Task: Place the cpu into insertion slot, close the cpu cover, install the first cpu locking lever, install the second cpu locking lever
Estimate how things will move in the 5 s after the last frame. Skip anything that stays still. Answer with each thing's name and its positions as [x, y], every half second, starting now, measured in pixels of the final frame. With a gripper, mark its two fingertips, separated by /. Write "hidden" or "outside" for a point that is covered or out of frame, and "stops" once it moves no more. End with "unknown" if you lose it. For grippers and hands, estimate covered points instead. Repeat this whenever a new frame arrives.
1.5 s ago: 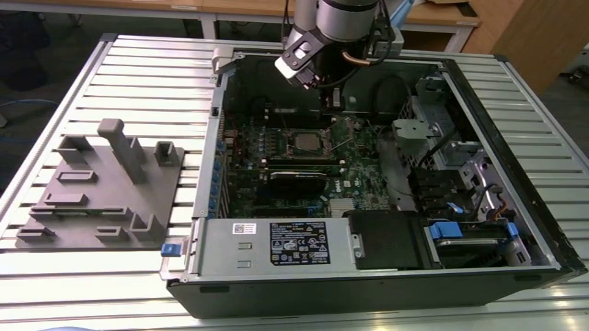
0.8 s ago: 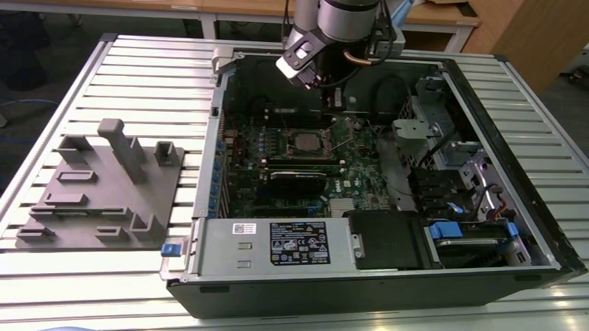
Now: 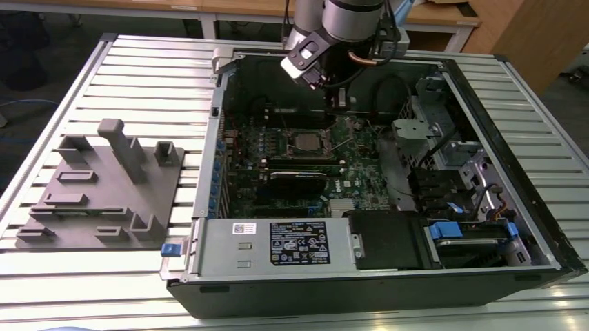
gripper: [328, 121]/[328, 121] [331, 121]/[331, 121] [332, 121]/[332, 121] [334, 121]/[334, 121] [336, 121]/[336, 121] [337, 121]/[337, 121] [339, 121]/[339, 121] [340, 121]/[340, 121] stops

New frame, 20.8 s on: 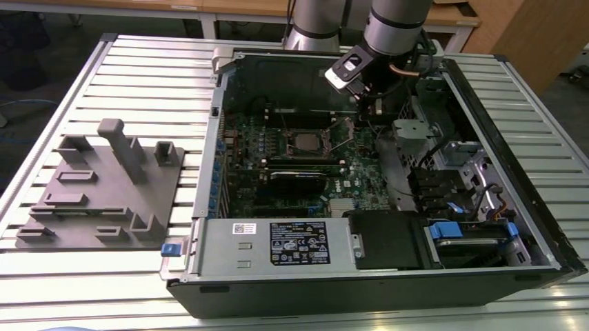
metal CPU socket cover: [341, 133] [341, 133] [341, 133] [340, 133] [340, 133] [338, 132] [336, 131] [334, 131] [332, 131] [329, 131] [325, 131]
gripper: [359, 127]/[359, 127] [359, 127]/[359, 127] [359, 127]/[359, 127] [358, 127]/[358, 127] [356, 127]/[356, 127] [354, 127]/[354, 127] [351, 127]/[350, 127] [347, 127]/[347, 127] [342, 127]/[342, 127] [337, 127]/[337, 127] [333, 127]/[333, 127]

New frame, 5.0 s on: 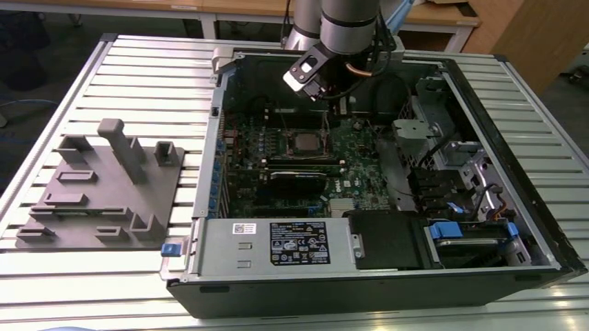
metal CPU socket cover: [325, 131] [314, 137] [307, 142] stops

